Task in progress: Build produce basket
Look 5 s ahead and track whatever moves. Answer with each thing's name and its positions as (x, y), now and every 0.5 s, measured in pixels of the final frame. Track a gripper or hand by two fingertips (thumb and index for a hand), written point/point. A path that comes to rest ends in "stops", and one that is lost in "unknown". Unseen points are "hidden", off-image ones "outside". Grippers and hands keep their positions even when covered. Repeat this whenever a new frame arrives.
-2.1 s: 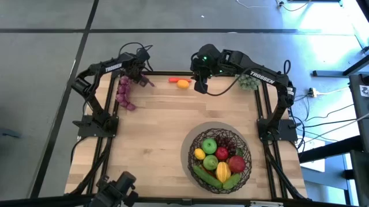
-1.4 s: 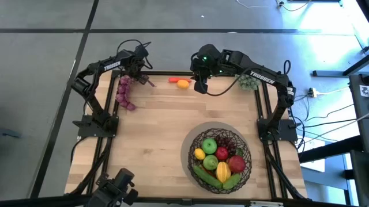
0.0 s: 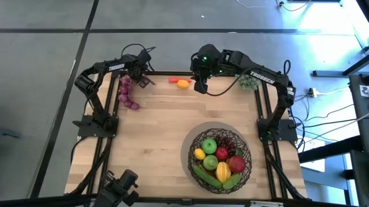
purple onion string: (129, 90) (132, 88) (143, 86) (161, 91) (184, 112) (193, 131) (201, 140) (208, 149) (210, 151) (214, 155) (215, 154)
robot's left gripper: (136, 79)/(137, 80) (138, 77)/(138, 78) (150, 72)/(150, 72) (166, 79)/(166, 79) (190, 101)/(190, 101) (204, 124)/(204, 124) (216, 136)/(216, 136) (217, 138)/(217, 138) (217, 140)/(217, 140) (216, 139)/(218, 142) (214, 132)/(216, 135)
robot's right gripper: (191, 78)/(192, 74) (192, 78)/(193, 74) (204, 80)/(205, 76) (219, 92)/(219, 87) (231, 94)/(232, 90) (230, 106)/(229, 101) (233, 116)/(231, 110) (239, 119)/(237, 114) (239, 119)/(237, 114) (239, 119)/(237, 114) (242, 121)/(240, 116)

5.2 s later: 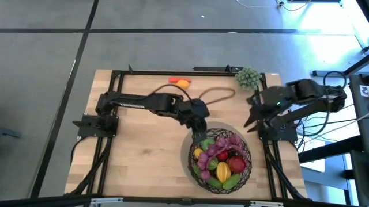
purple onion string: (216, 154) (215, 154) (214, 150) (213, 144) (213, 141) stops
robot's left gripper: (207, 127)/(208, 130) (197, 100)/(199, 104) (194, 98)/(195, 102) (194, 99)/(195, 103) (189, 97)/(191, 100) (180, 86)/(181, 89) (177, 73)/(177, 76) (178, 76)/(178, 79) (175, 75)/(174, 77) (177, 75)/(176, 77) (174, 79)/(174, 81)
robot's right gripper: (247, 132)/(245, 128) (235, 152)/(232, 148) (229, 158)/(227, 153) (221, 151)/(220, 147) (221, 151)/(219, 146) (215, 122)/(215, 117) (215, 104)/(215, 100) (218, 83)/(219, 79) (219, 77)/(221, 73) stops

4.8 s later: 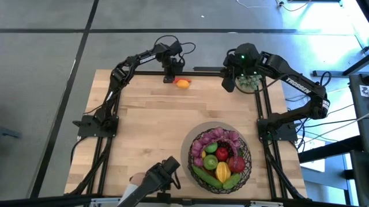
orange carrot: (179, 80) (179, 80) (179, 80) (179, 80) (178, 78) (178, 77) (189, 78) (201, 103) (209, 138) (210, 155) (212, 170)
small orange fruit: (183, 84) (183, 84) (183, 84) (183, 84) (181, 87) (180, 90) (180, 91) hidden (180, 91) stops
robot's left gripper: (175, 77)/(175, 80) (175, 77)/(175, 80) (174, 78)/(174, 81) (174, 80)/(174, 80) (173, 80)/(173, 80) (173, 73)/(173, 73) (181, 74)/(181, 74) (192, 100)/(192, 100) (198, 131)/(198, 131) (200, 148)/(200, 148) (198, 165)/(198, 165)
robot's right gripper: (218, 76)/(220, 72) (218, 76)/(220, 72) (218, 76)/(220, 72) (218, 76)/(220, 72) (219, 76)/(220, 72) (221, 76)/(223, 72) (226, 74)/(228, 70) (231, 75)/(233, 71) (230, 86)/(231, 81) (230, 86)/(231, 82) (232, 96)/(231, 91)

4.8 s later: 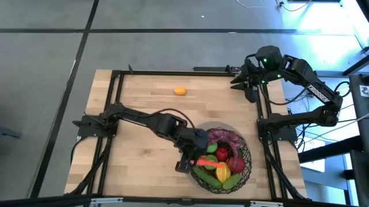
orange carrot: (210, 163) (215, 179) (214, 174) (214, 172) (208, 174) stops
robot's left gripper: (198, 159)/(198, 159) (202, 173)/(202, 173) (205, 170)/(205, 170) (206, 168)/(206, 168) (206, 167)/(205, 169) (207, 149)/(206, 152) (194, 105)/(195, 107) (182, 83)/(183, 85) (175, 71)/(176, 73) (182, 76)/(182, 78) (181, 84)/(182, 86)
robot's right gripper: (230, 88)/(230, 83) (236, 105)/(235, 101) (240, 108)/(238, 104) (241, 108)/(239, 104) (241, 108)/(239, 104) (243, 105)/(241, 101) (241, 104)/(239, 99) (227, 96)/(226, 92) (215, 92)/(216, 88) stops

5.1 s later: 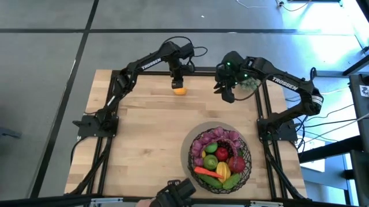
human hand: (156, 204)/(153, 198) (153, 203)/(151, 198) (156, 202)/(153, 197) (155, 200)/(150, 190) (156, 199)/(153, 190) (158, 198)/(156, 191) (157, 201)/(155, 196) (157, 202)/(156, 196) (159, 202)/(159, 195) outside outside
robot's left gripper: (181, 84)/(181, 86) (180, 84)/(180, 86) (180, 85)/(181, 87) (181, 85)/(181, 87) (182, 85)/(183, 90) (183, 85)/(183, 92) (181, 84)/(182, 91) (179, 90)/(181, 97) (178, 90)/(180, 96) (178, 90)/(179, 95) (184, 90)/(183, 96)

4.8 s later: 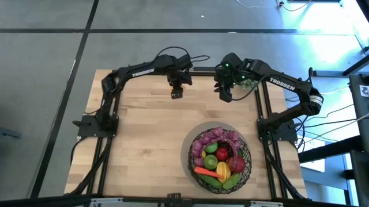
small orange fruit: (177, 90) (187, 100) (203, 119) (215, 140) (218, 152) stops
robot's left gripper: (181, 88)/(181, 94) (189, 97)/(188, 104) (209, 118)/(208, 126) (217, 140)/(216, 148) (224, 152)/(222, 160) (222, 154)/(221, 161) stops
robot's right gripper: (214, 91)/(215, 87) (212, 96)/(212, 92) (228, 100)/(227, 96) (239, 105)/(237, 100) (238, 104)/(237, 99) (237, 103)/(236, 99) (237, 103)/(236, 99) (238, 103)/(236, 99) (238, 104)/(236, 99) (244, 115)/(242, 111) (242, 112)/(241, 108)

